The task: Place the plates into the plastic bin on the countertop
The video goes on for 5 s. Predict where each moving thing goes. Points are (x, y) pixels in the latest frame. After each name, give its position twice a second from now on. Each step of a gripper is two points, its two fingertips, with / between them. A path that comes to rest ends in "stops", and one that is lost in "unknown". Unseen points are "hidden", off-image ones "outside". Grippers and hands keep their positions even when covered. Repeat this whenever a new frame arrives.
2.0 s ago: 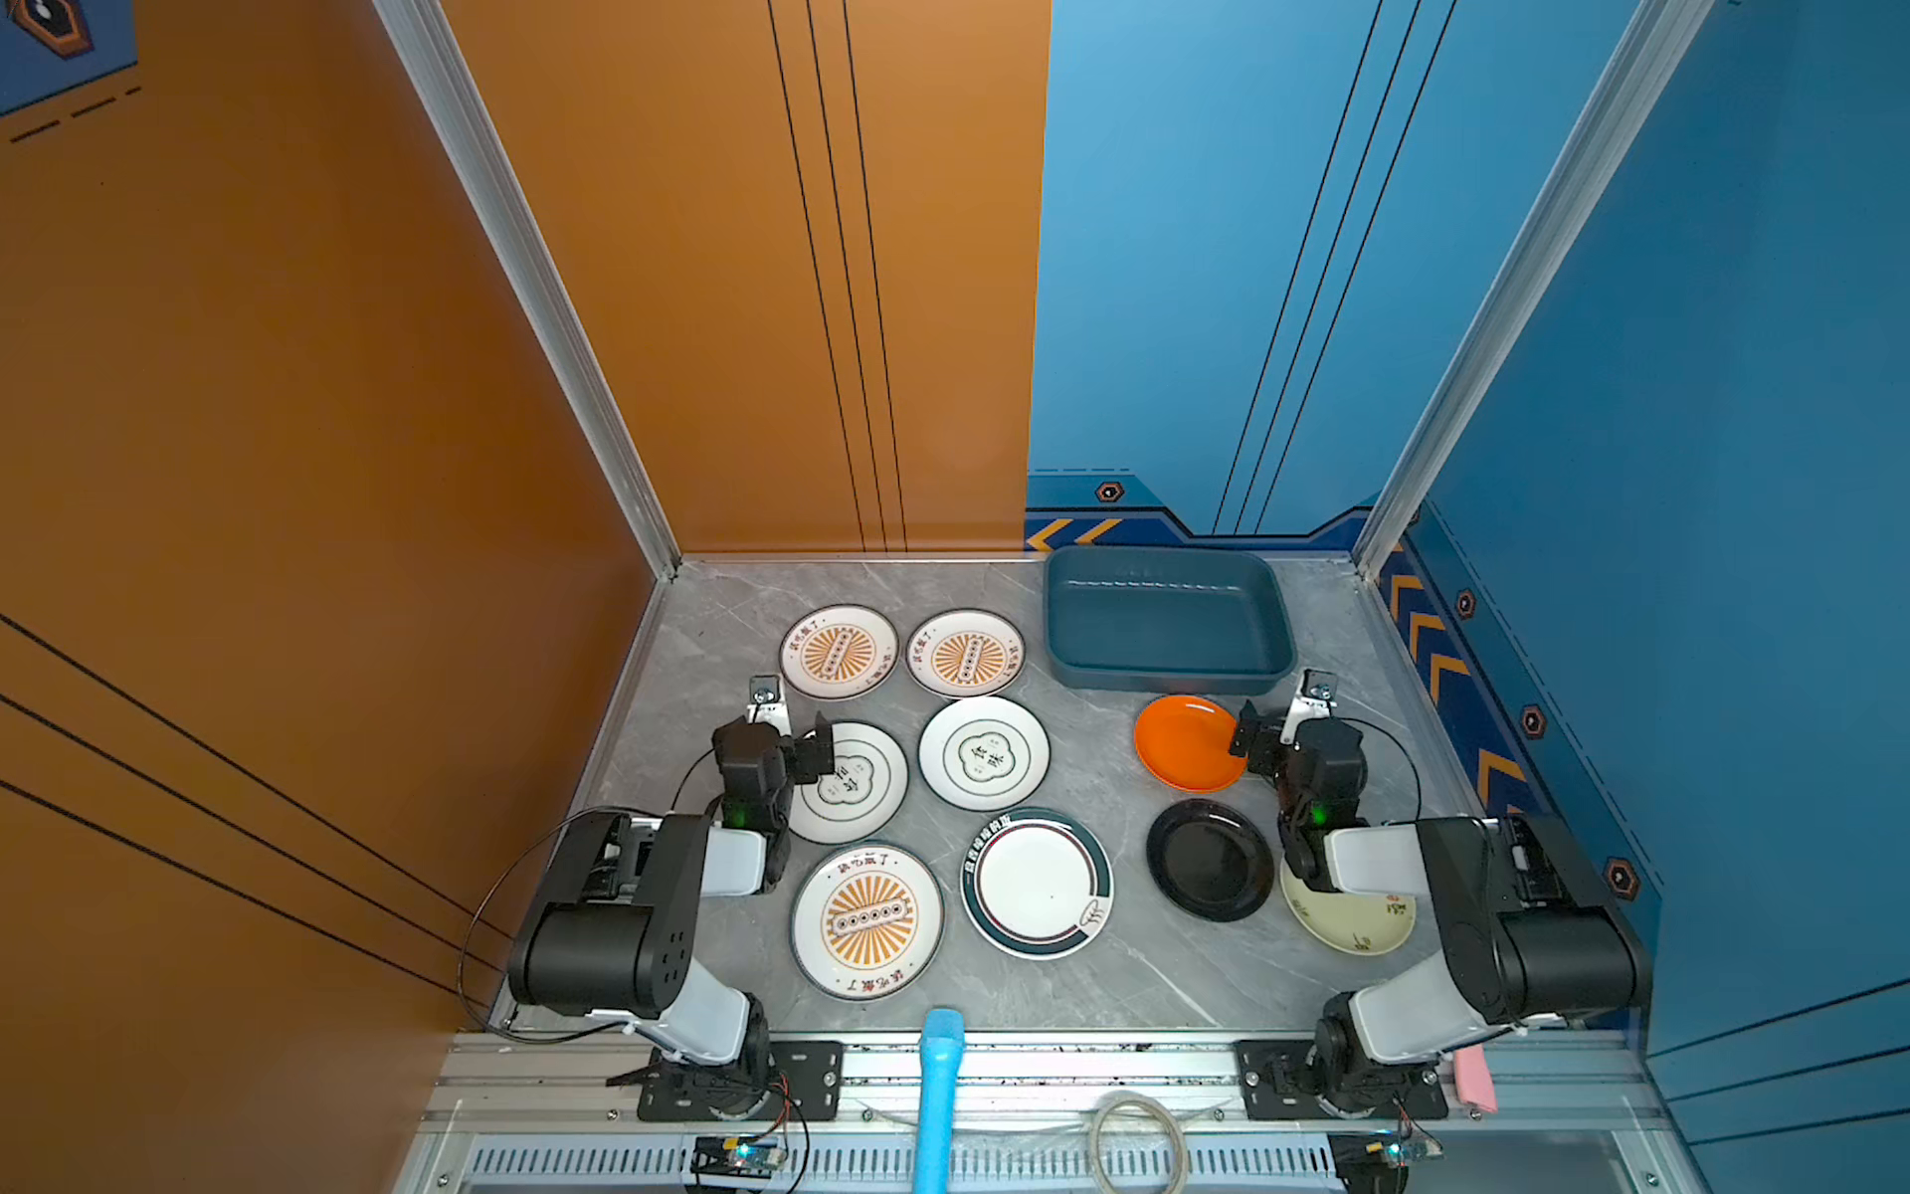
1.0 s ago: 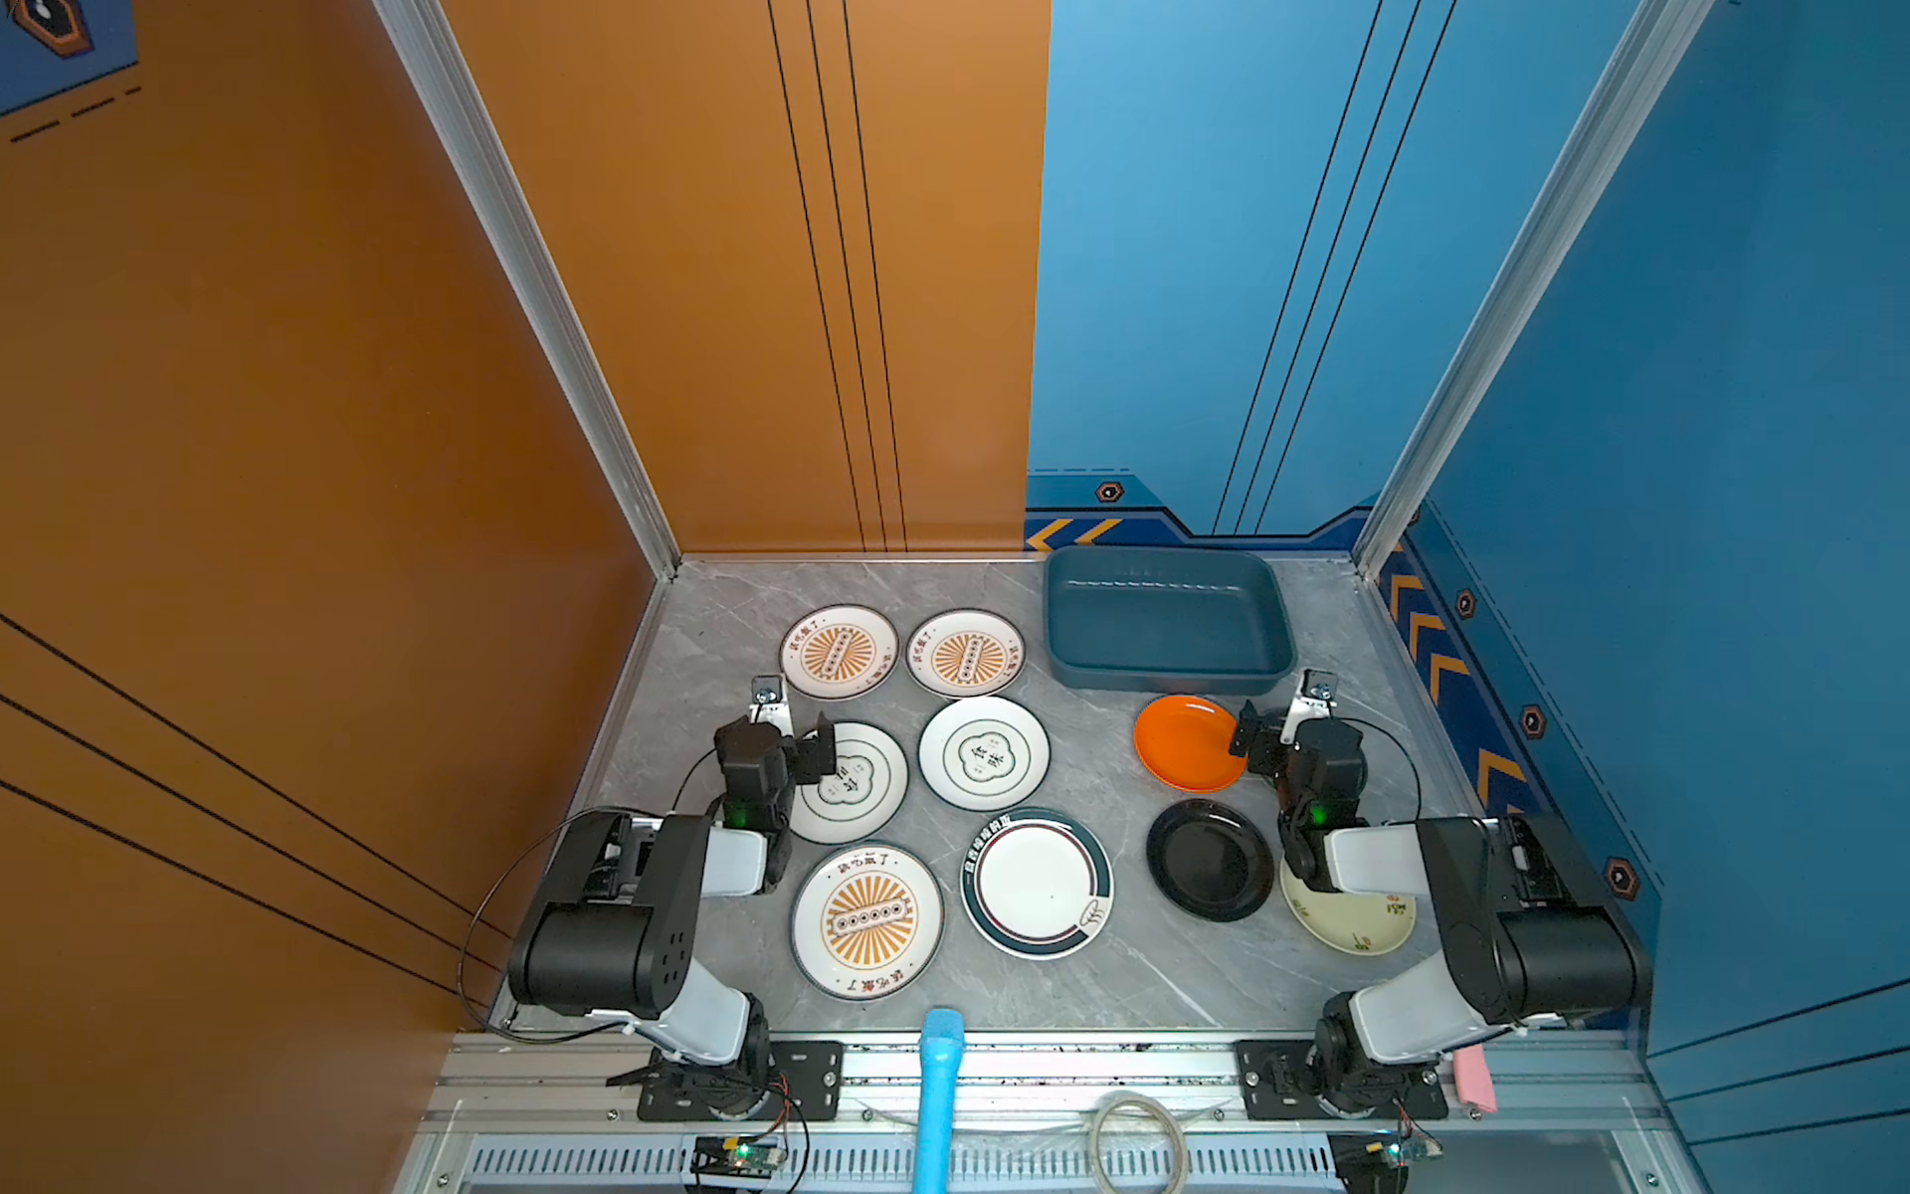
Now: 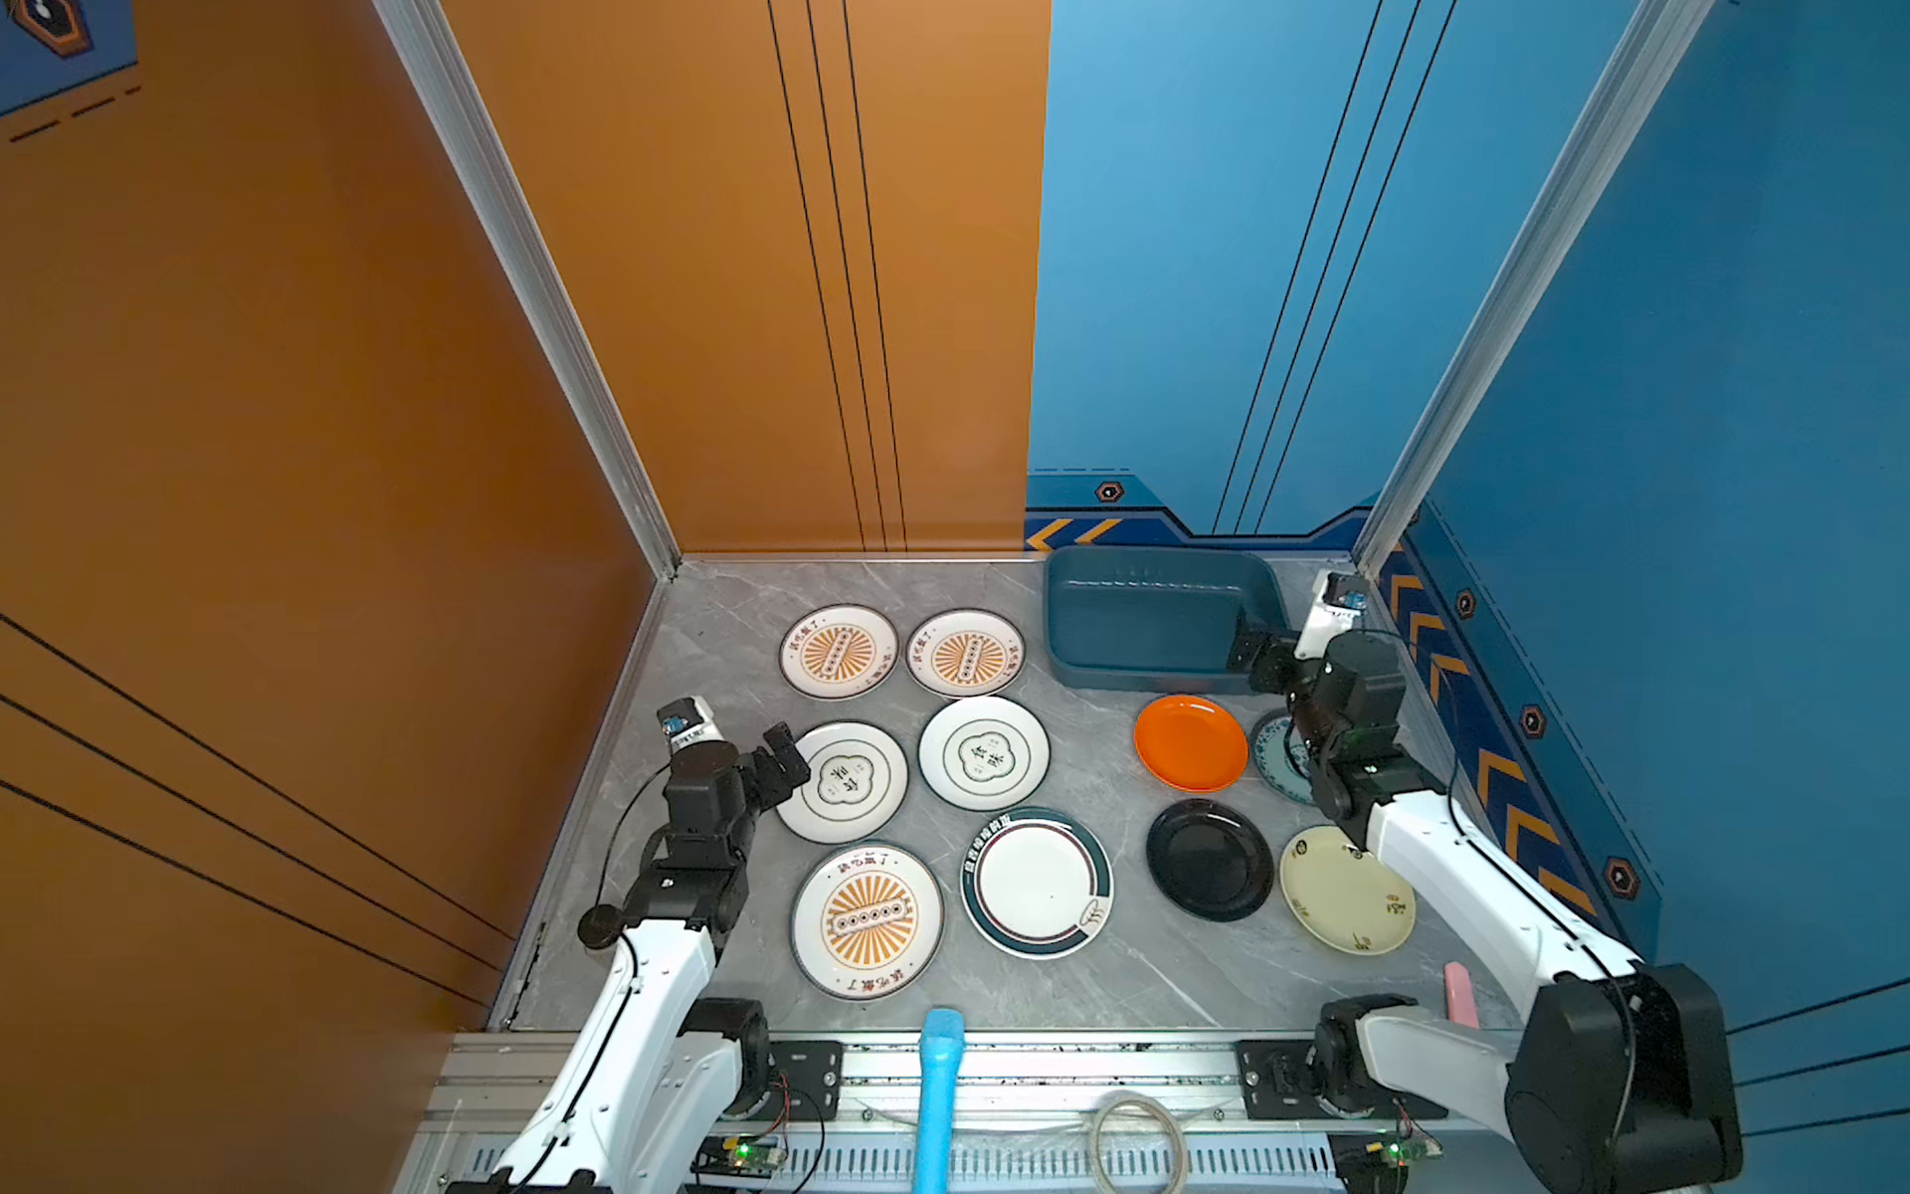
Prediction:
small white plate with orange sunburst: (839, 651) (839, 651) (839, 651) (839, 651) (837, 652) (830, 656) (823, 661) (872, 683) (942, 721) (969, 714) (1041, 660)
robot's left gripper: (716, 764)/(785, 728) (722, 795)/(777, 746) (753, 737)/(783, 698) (779, 701)/(800, 673) (795, 678)/(803, 665) (802, 672)/(803, 669) (777, 699)/(778, 696) (812, 695)/(813, 693) (880, 724)/(882, 722) (908, 704)/(910, 703) (899, 703)/(928, 689)
robot's right gripper: (1240, 612)/(1319, 623) (1154, 666)/(1207, 683) (1123, 687)/(1168, 701) (1117, 683)/(1161, 697) (1109, 692)/(1152, 706) (1104, 703)/(1147, 716) (1074, 707)/(1115, 720) (1017, 676)/(1045, 694) (999, 673)/(1016, 690) (1001, 712)/(1006, 717) (1041, 697)/(1043, 700)

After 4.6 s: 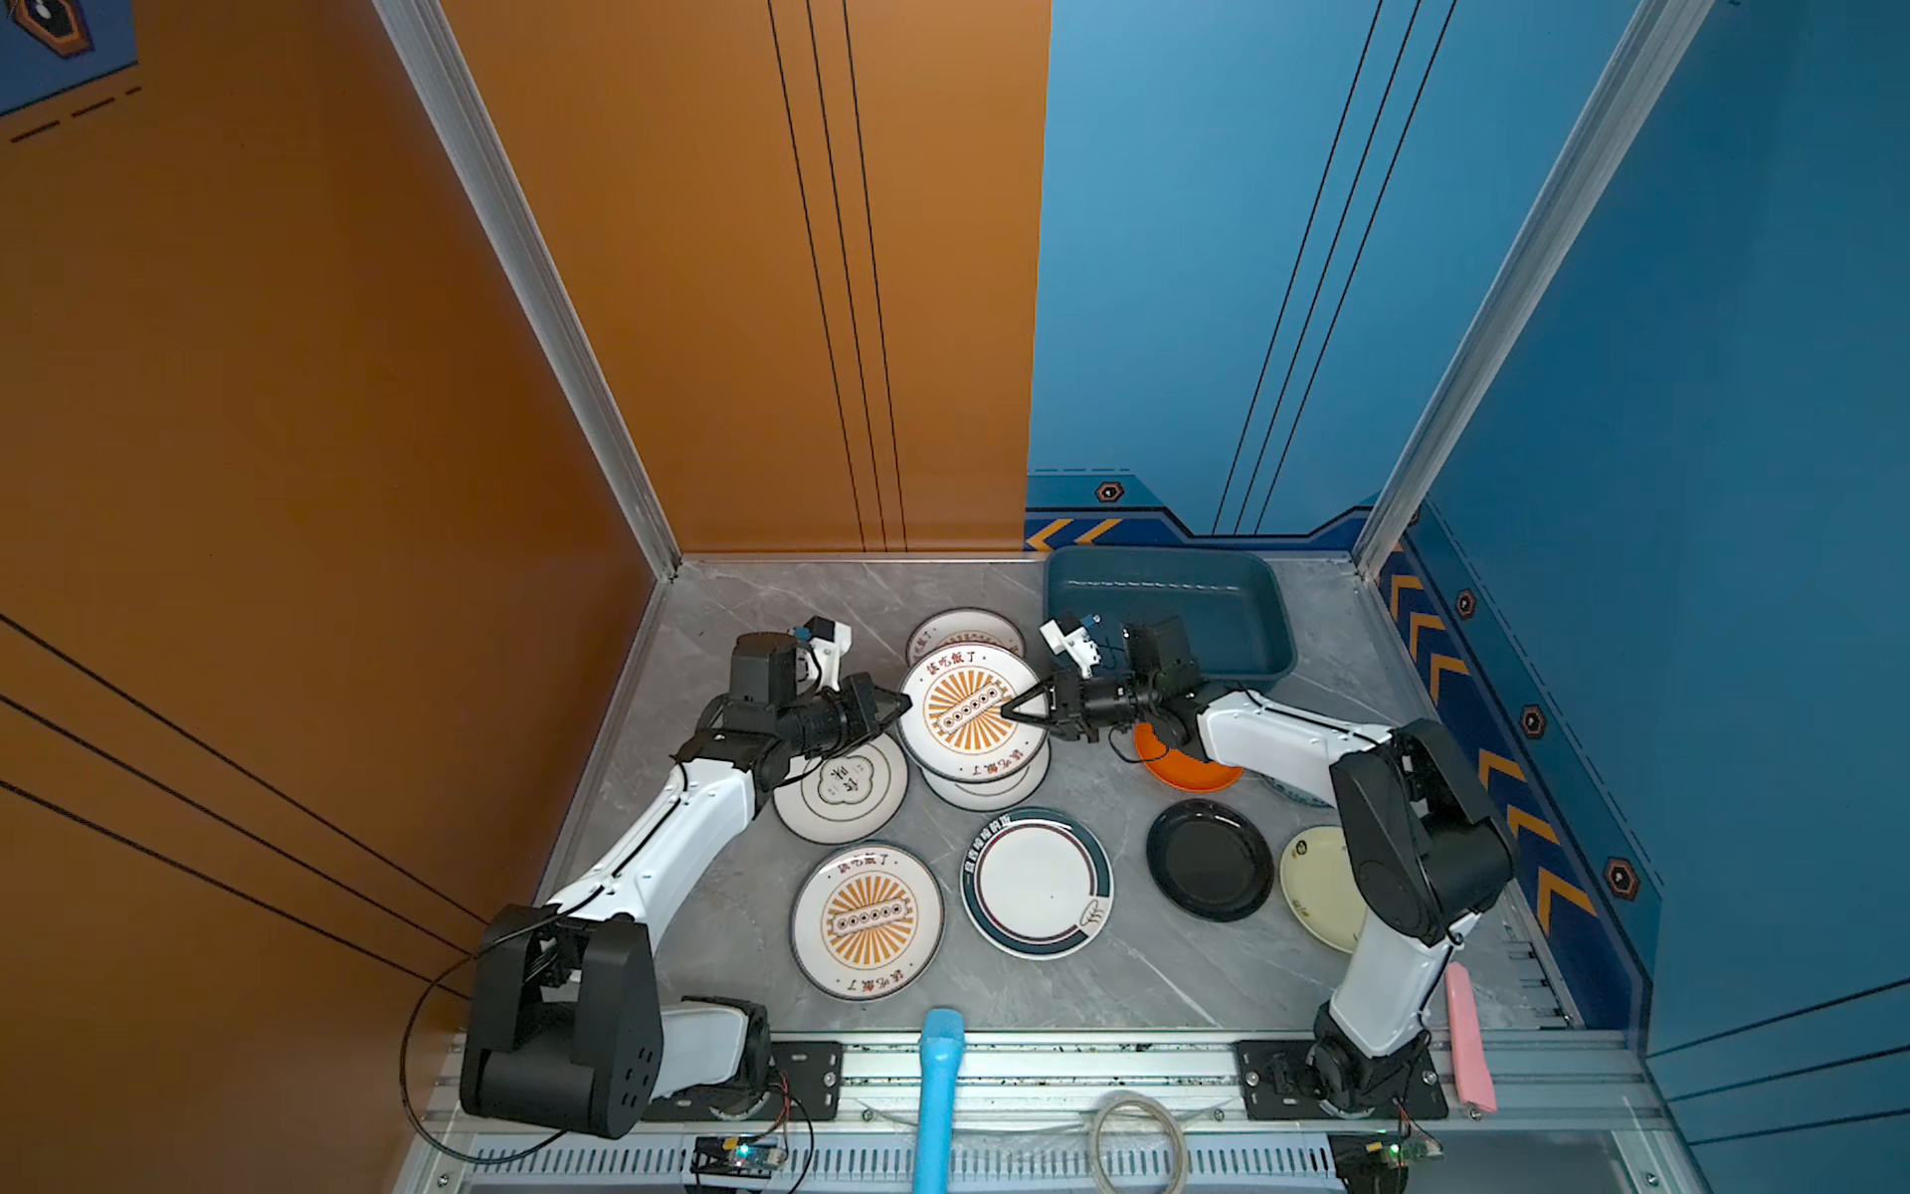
small white plate with orange sunburst: (973, 710) (1058, 647) (1126, 600) (1128, 618) (1125, 612) (1117, 615) stops
robot's left gripper: (909, 703)/(911, 702) (888, 708)/(932, 687) (853, 717)/(902, 691) (848, 710)/(898, 684) (848, 711)/(897, 684) (849, 713)/(897, 686) (849, 713)/(897, 686) (856, 696)/(909, 668) (880, 704)/(925, 672) (896, 683)/(931, 657) (908, 682)/(930, 663)
robot's right gripper: (1003, 714)/(1006, 718) (1069, 677)/(1071, 680) (1154, 615)/(1157, 619) (1153, 623)/(1156, 627) (1149, 618)/(1151, 621) (1139, 618)/(1150, 631) (1136, 620)/(1158, 638) (1174, 573)/(1202, 586) (1140, 609)/(1166, 623) (1126, 626)/(1150, 641) (1124, 626)/(1147, 641)

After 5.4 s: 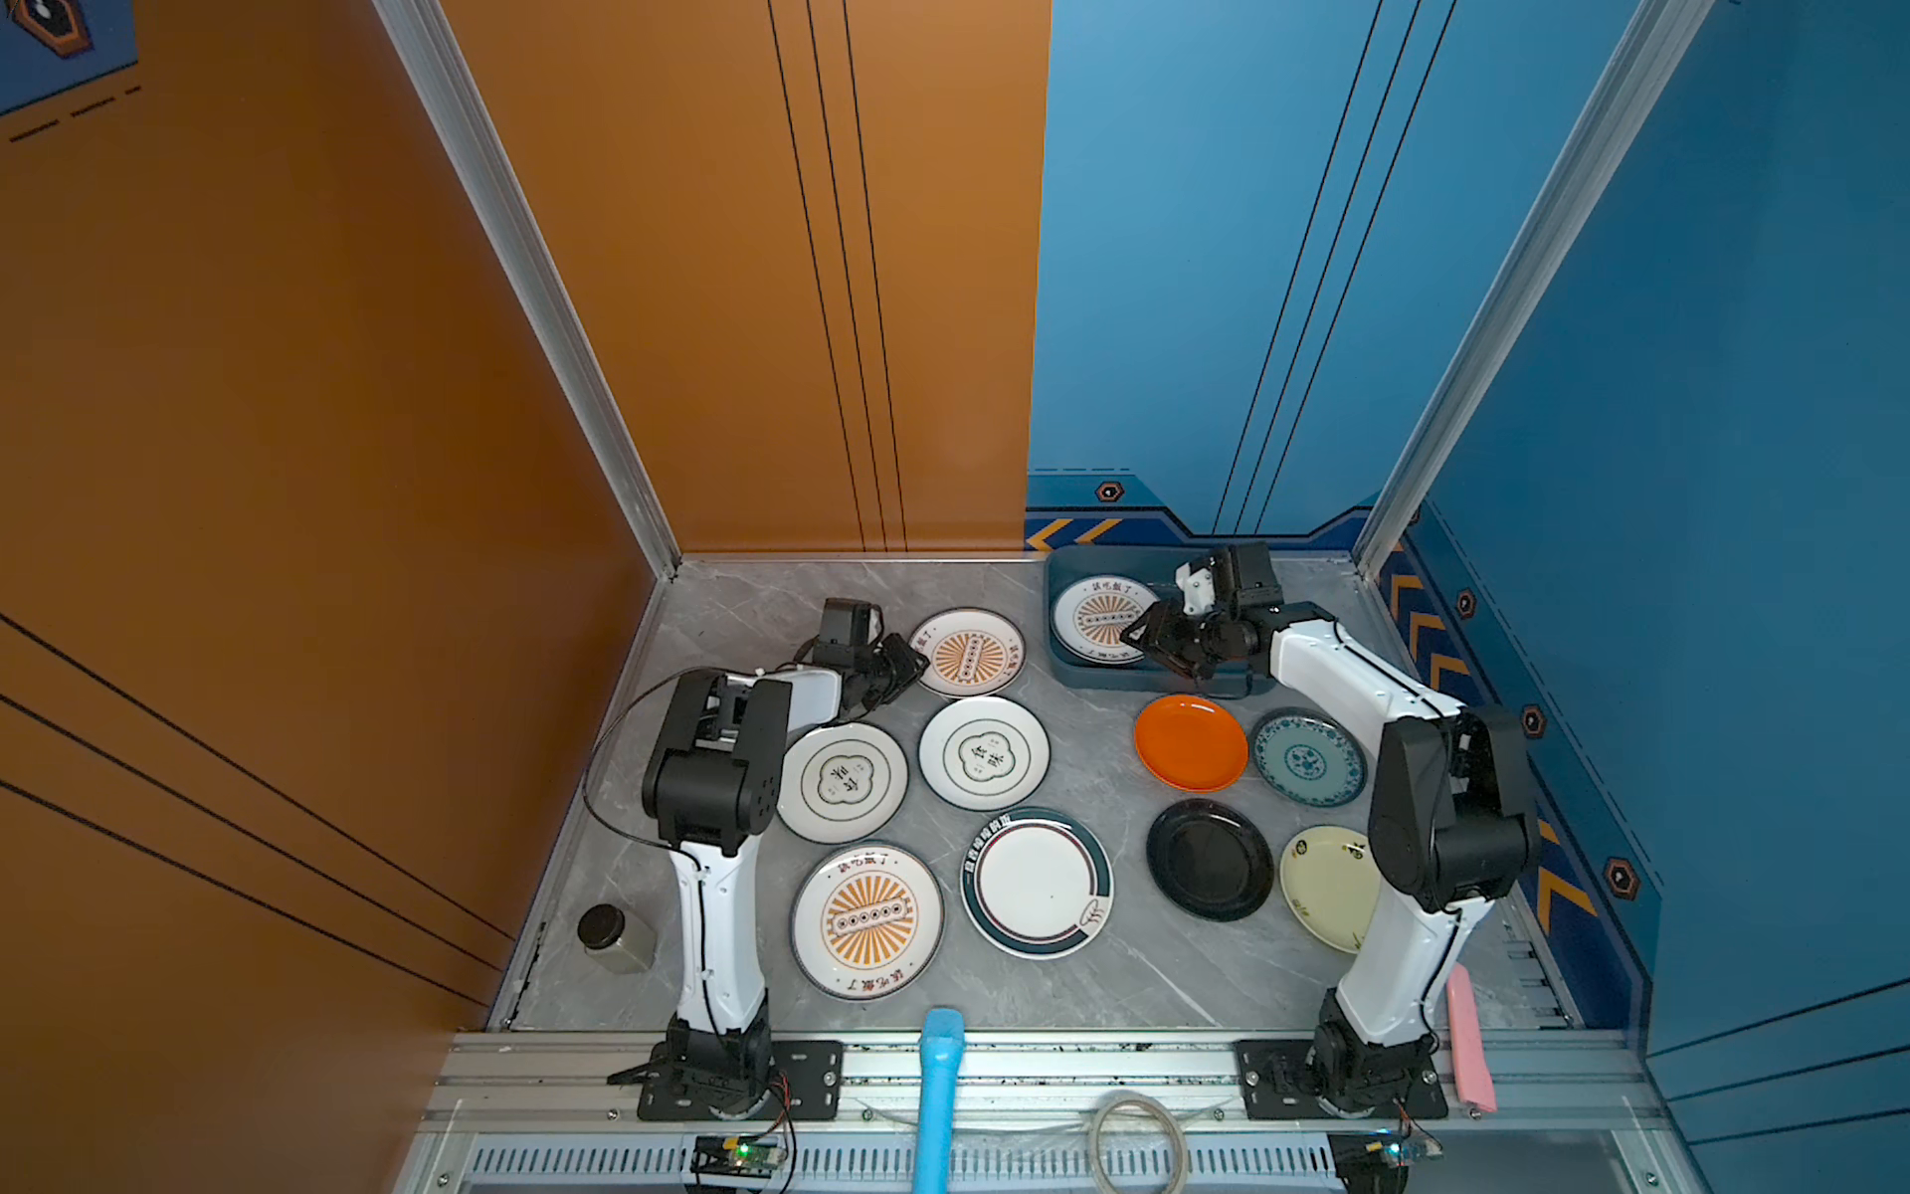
small white plate with orange sunburst: (964, 651) (964, 647) (954, 630) (945, 630) (965, 697) (987, 710) (1004, 703) (1054, 660) (1129, 593) (1136, 605) (1132, 611)
robot's left gripper: (915, 672)/(929, 660) (926, 656)/(929, 653) (903, 639)/(905, 636) (891, 656)/(893, 654) (909, 699)/(911, 697) (930, 704)/(933, 702) (929, 708)/(942, 701) (865, 709)/(918, 689) (767, 774)/(822, 737) (753, 798)/(806, 754) (754, 802)/(807, 757)
robot's right gripper: (1122, 637)/(1145, 652) (1114, 663)/(1136, 679) (1095, 659)/(1117, 674) (1057, 649)/(1079, 668) (1021, 688)/(1041, 702) (1019, 717)/(1025, 721) (1025, 717)/(1028, 719) (1115, 656)/(1118, 658) (1161, 601)/(1163, 604) (1163, 615)/(1165, 618) (1159, 618)/(1165, 625)

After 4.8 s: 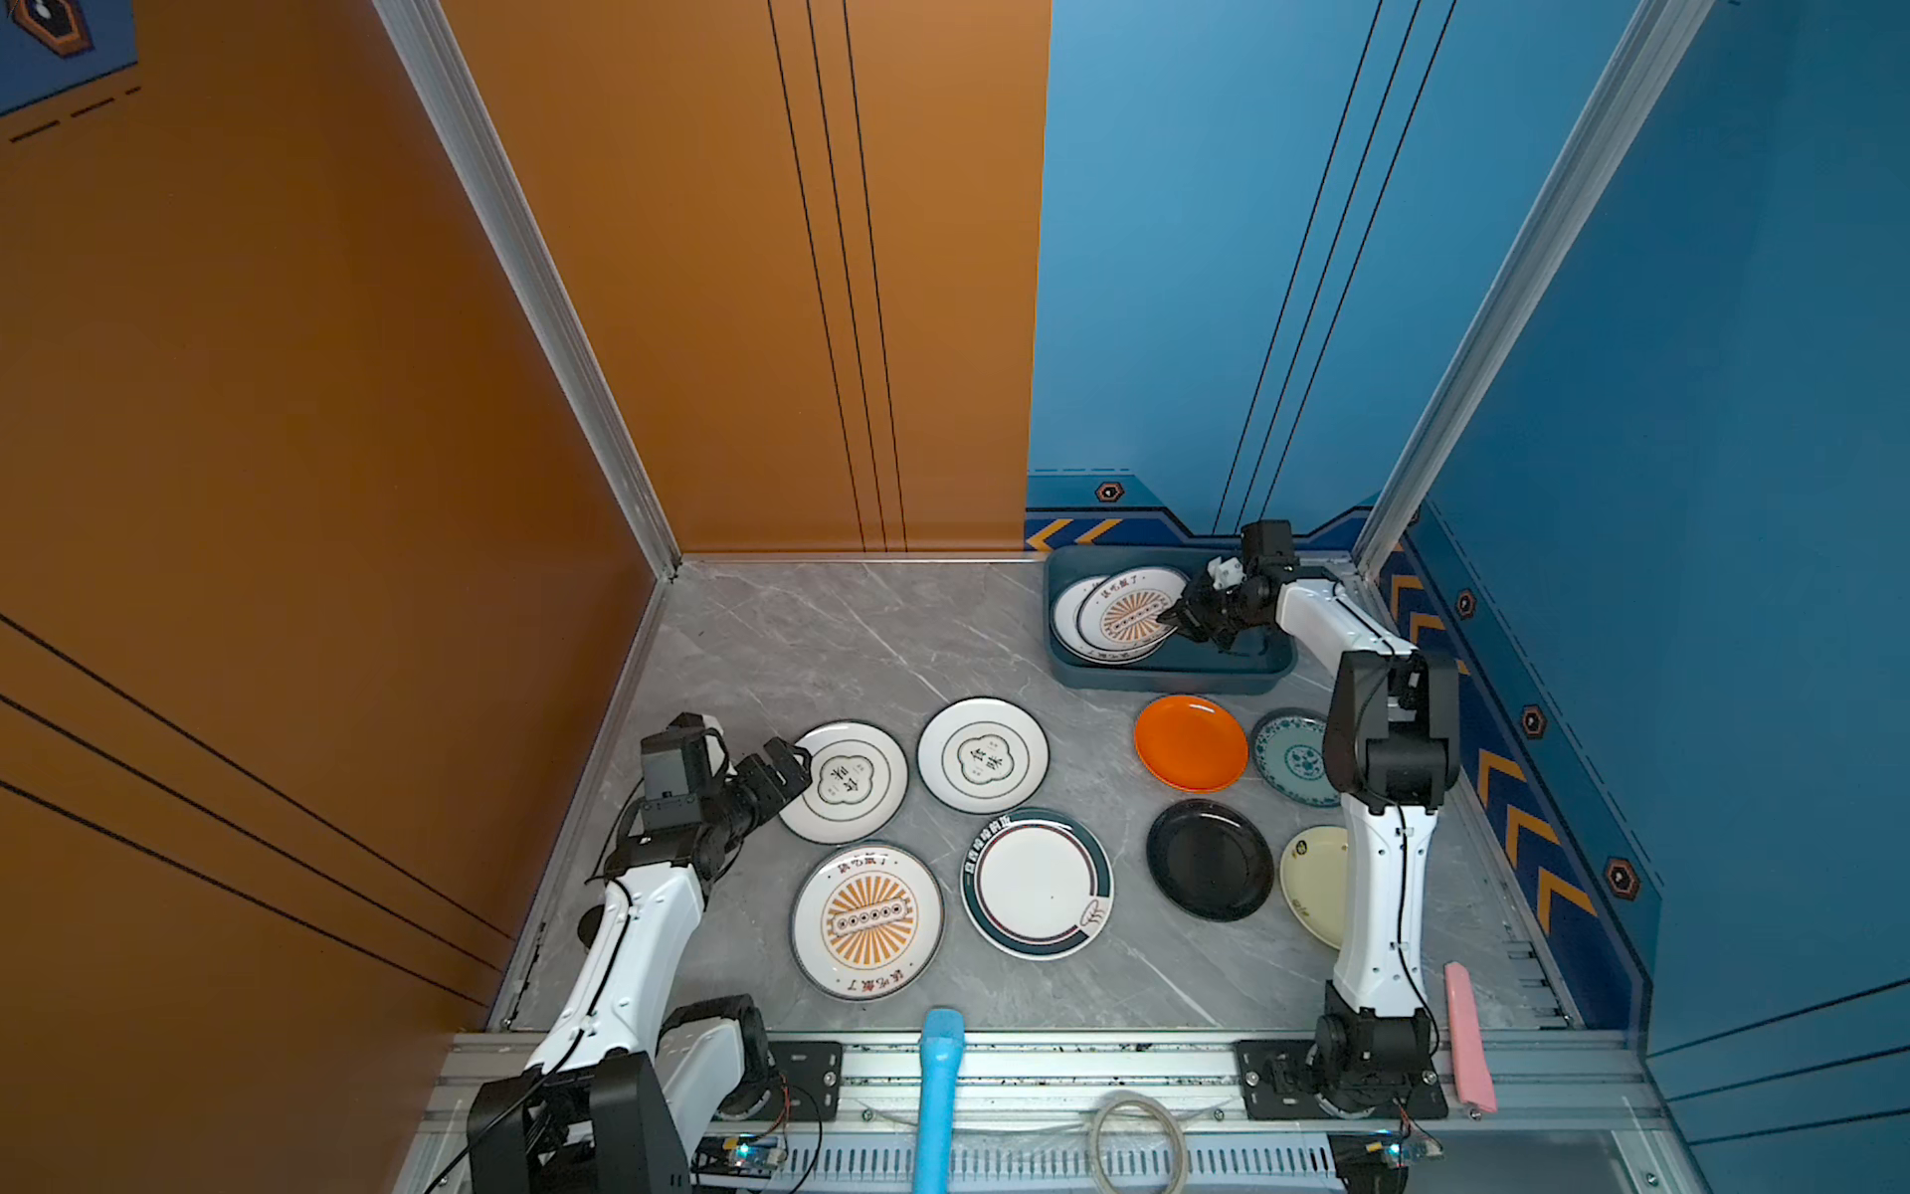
white plate with thin black rings: (839, 779) (839, 779) (839, 779) (839, 779) (839, 779) (839, 779) (843, 778) (847, 772) (838, 774) (849, 732) (915, 725)
robot's left gripper: (753, 801)/(806, 756) (754, 804)/(807, 758) (749, 810)/(803, 764) (750, 820)/(802, 774) (758, 830)/(805, 787) (767, 823)/(804, 786) (785, 801)/(804, 779) (794, 803)/(799, 797) (779, 797)/(781, 794) (782, 749)/(784, 746) (852, 731)/(854, 728)
robot's right gripper: (1160, 619)/(1163, 622) (1162, 620)/(1173, 629) (1164, 634)/(1178, 644) (1163, 628)/(1187, 641) (1132, 603)/(1158, 616) (1088, 644)/(1111, 656) (1087, 647)/(1109, 660) (1087, 655)/(1110, 667) (1081, 653)/(1102, 666) (1027, 664)/(1047, 682) (997, 691)/(1017, 707)

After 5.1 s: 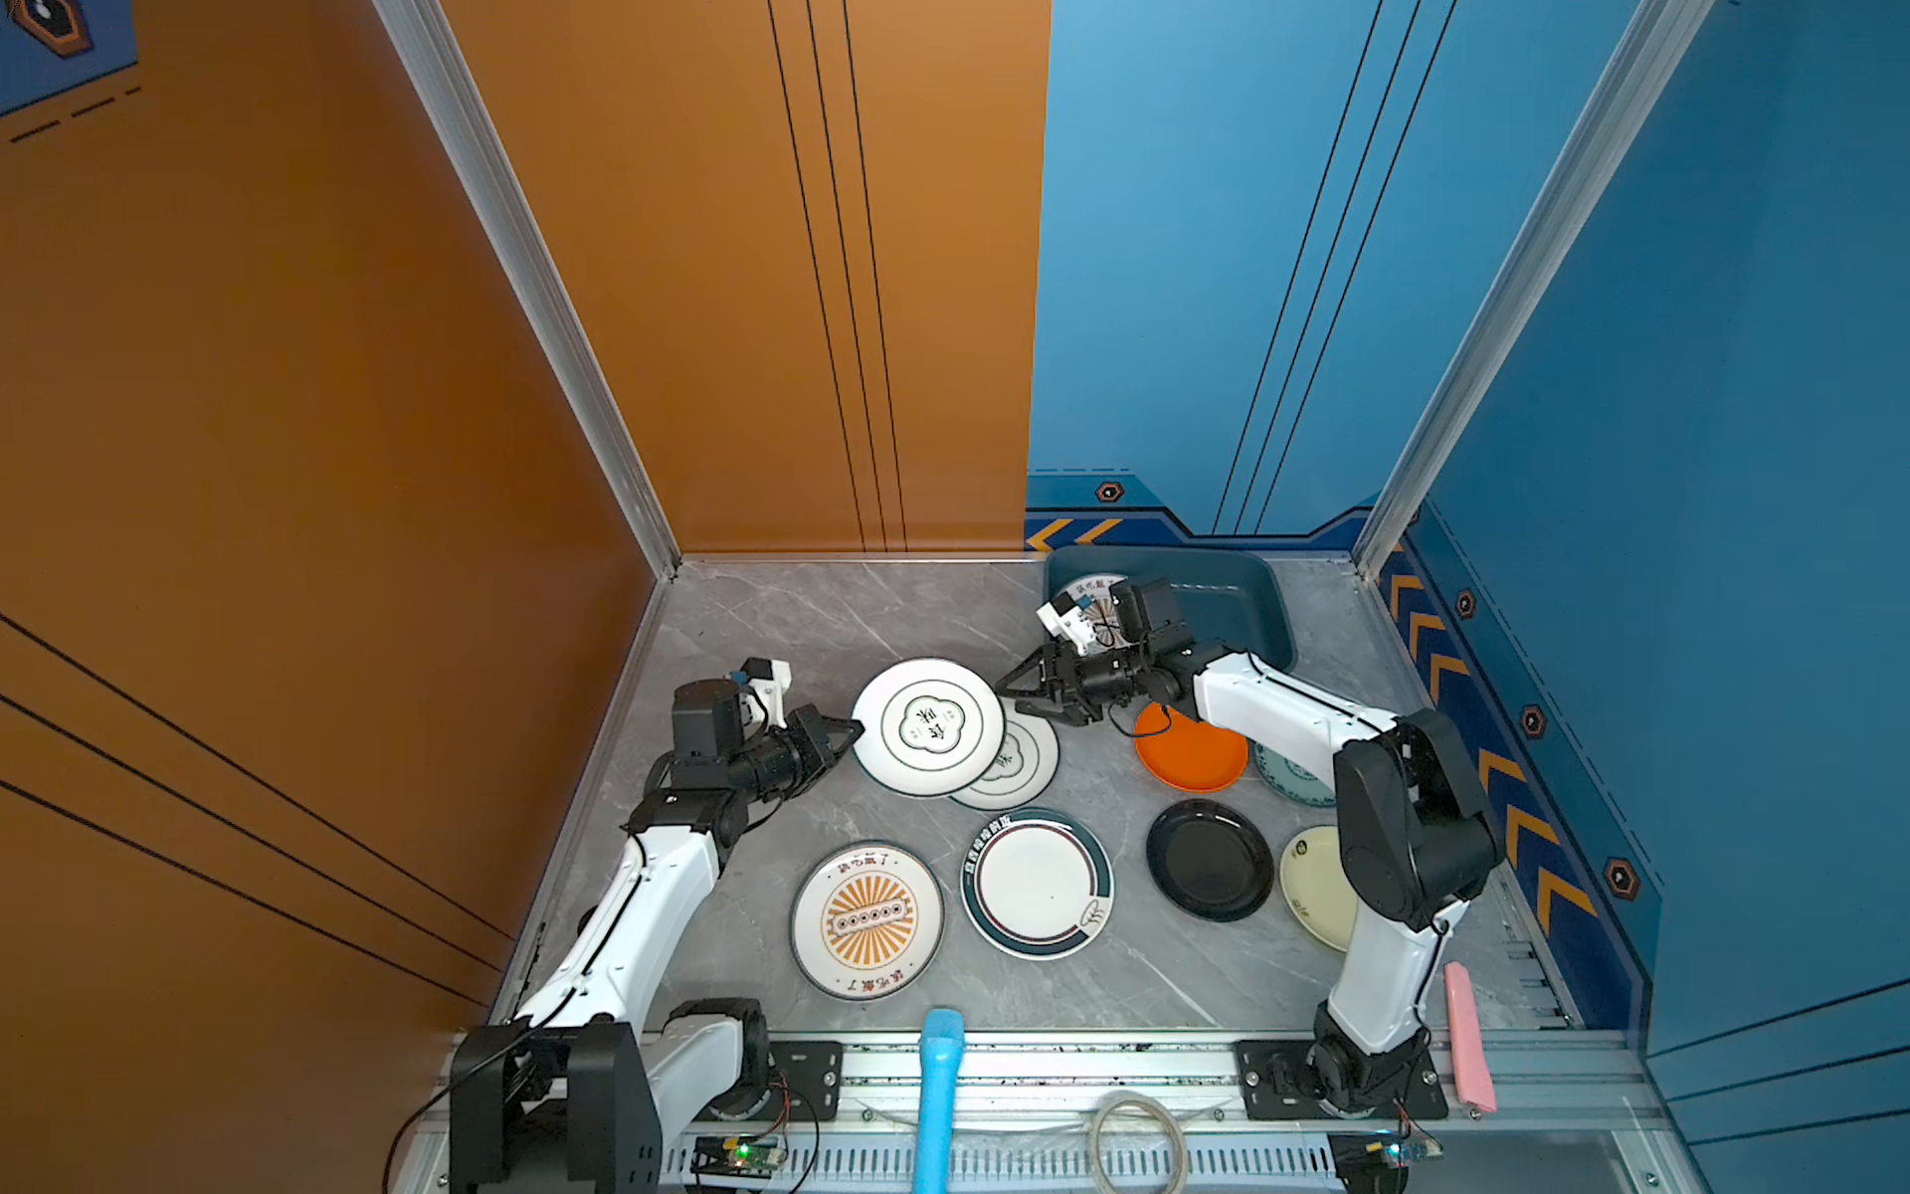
white plate with thin black rings: (925, 725) (964, 711) (994, 694) (1054, 648) (1125, 598) (1133, 609) (1125, 609) (1125, 613) (1125, 617) (1120, 618) (1107, 615)
robot's left gripper: (859, 729)/(862, 726) (901, 707)/(903, 705) (909, 704)/(921, 697) (883, 714)/(930, 690) (843, 735)/(889, 705) (842, 736)/(888, 706) (843, 738)/(889, 707) (843, 738)/(890, 707) (848, 741)/(895, 711) (862, 749)/(910, 722) (886, 759)/(936, 738)
robot's right gripper: (997, 691)/(1016, 707) (997, 699)/(1005, 706) (1014, 703)/(1015, 705) (1090, 650)/(1092, 653) (1165, 606)/(1167, 609) (1165, 615)/(1167, 618) (1154, 609)/(1157, 612) (1155, 613)/(1163, 620) (1158, 618)/(1170, 628) (1152, 624)/(1174, 639) (1136, 624)/(1167, 643)

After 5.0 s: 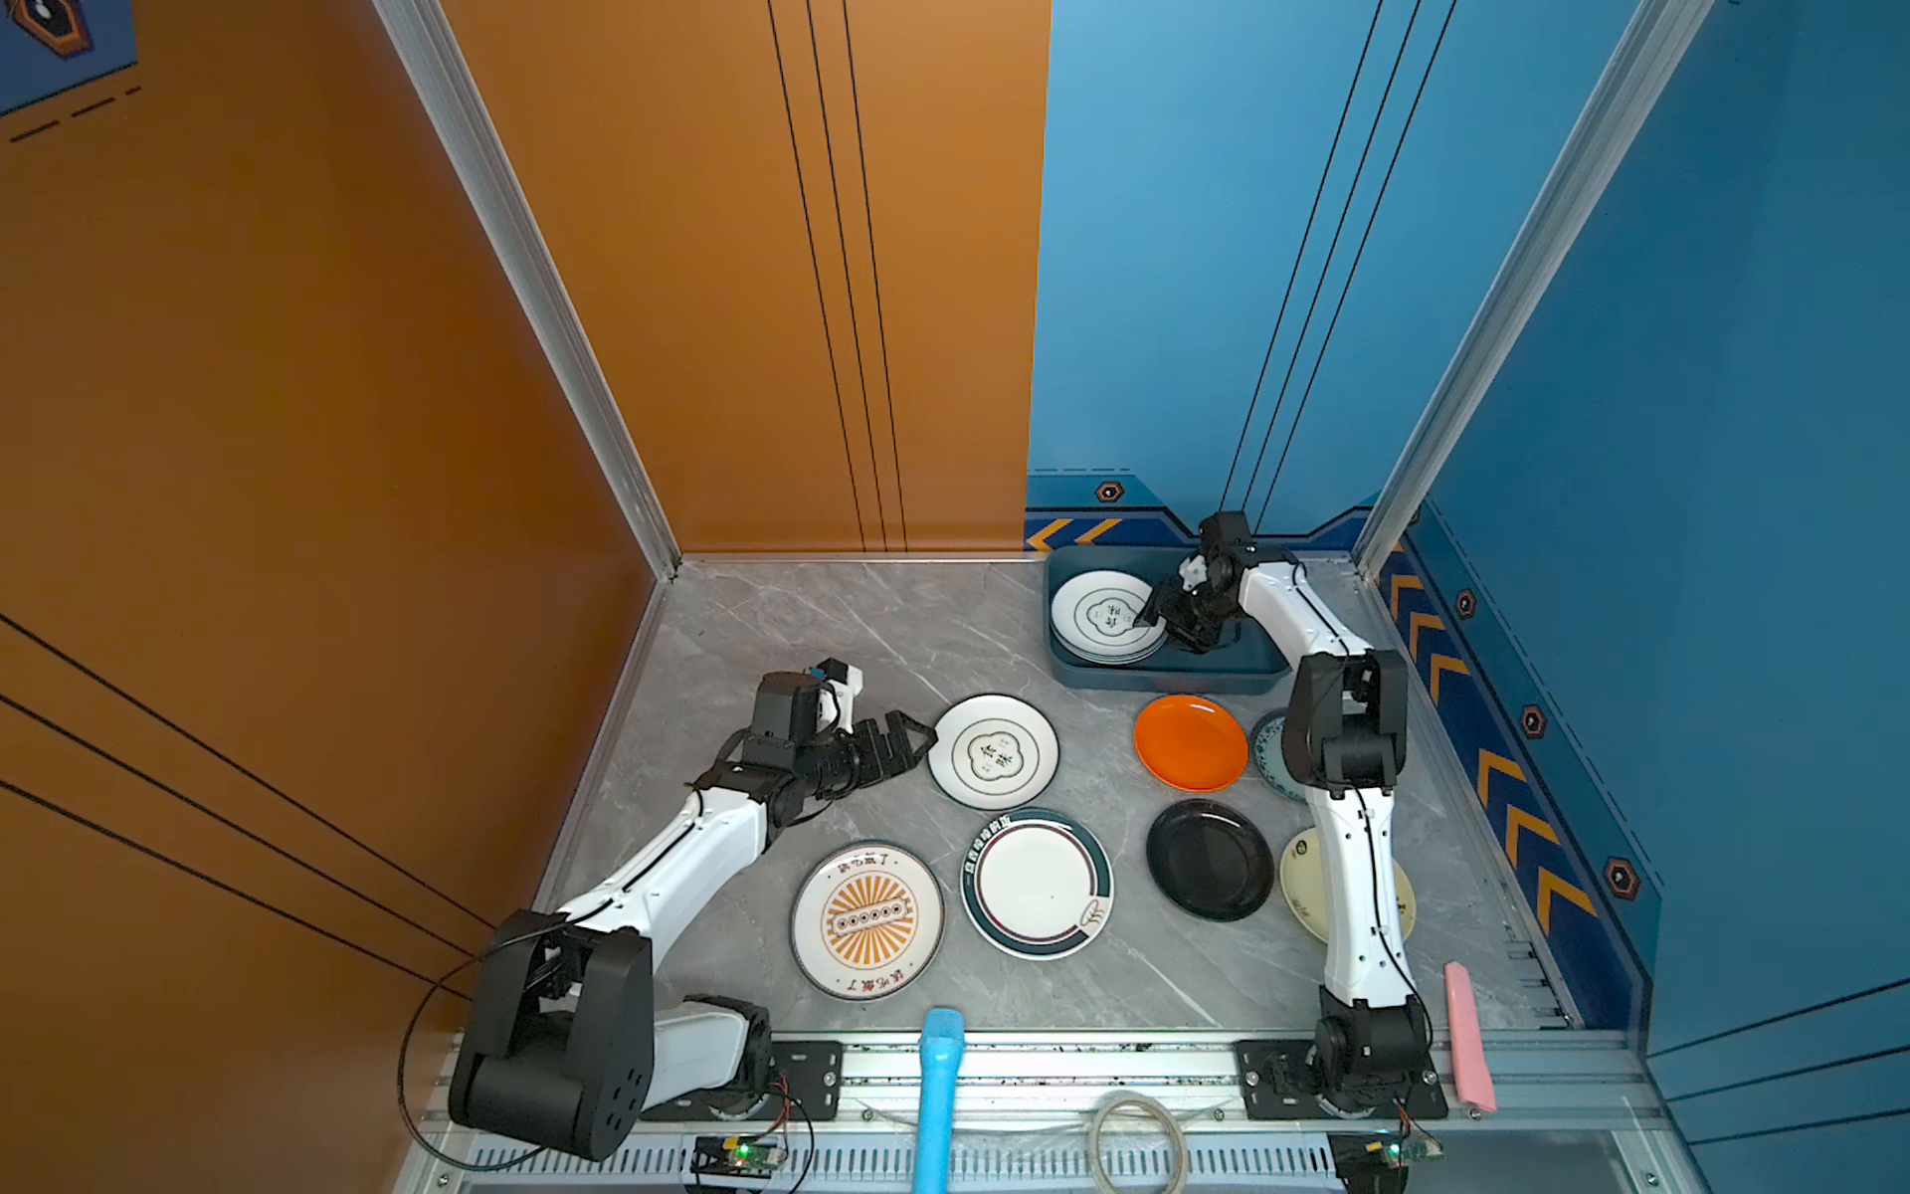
white plate with thin black rings: (991, 749) (991, 749) (992, 749) (993, 749) (995, 749) (998, 747) (989, 741) (973, 731) (976, 721) (986, 717) (1048, 652)
robot's left gripper: (886, 759)/(935, 738) (901, 778)/(949, 759) (908, 777)/(950, 760) (920, 774)/(951, 760) (937, 763)/(951, 756) (943, 751)/(945, 750) (929, 750)/(931, 749) (902, 731)/(904, 730) (912, 726)/(914, 724) stops
robot's right gripper: (1136, 624)/(1167, 643) (1169, 601)/(1203, 622) (1145, 630)/(1175, 651) (1132, 651)/(1158, 671) (1124, 678)/(1149, 698) (1117, 689)/(1142, 709) (1098, 698)/(1122, 716) (1048, 717)/(1068, 732) (1016, 724)/(1033, 737) (1012, 725)/(1014, 727) (1064, 674)/(1067, 677)

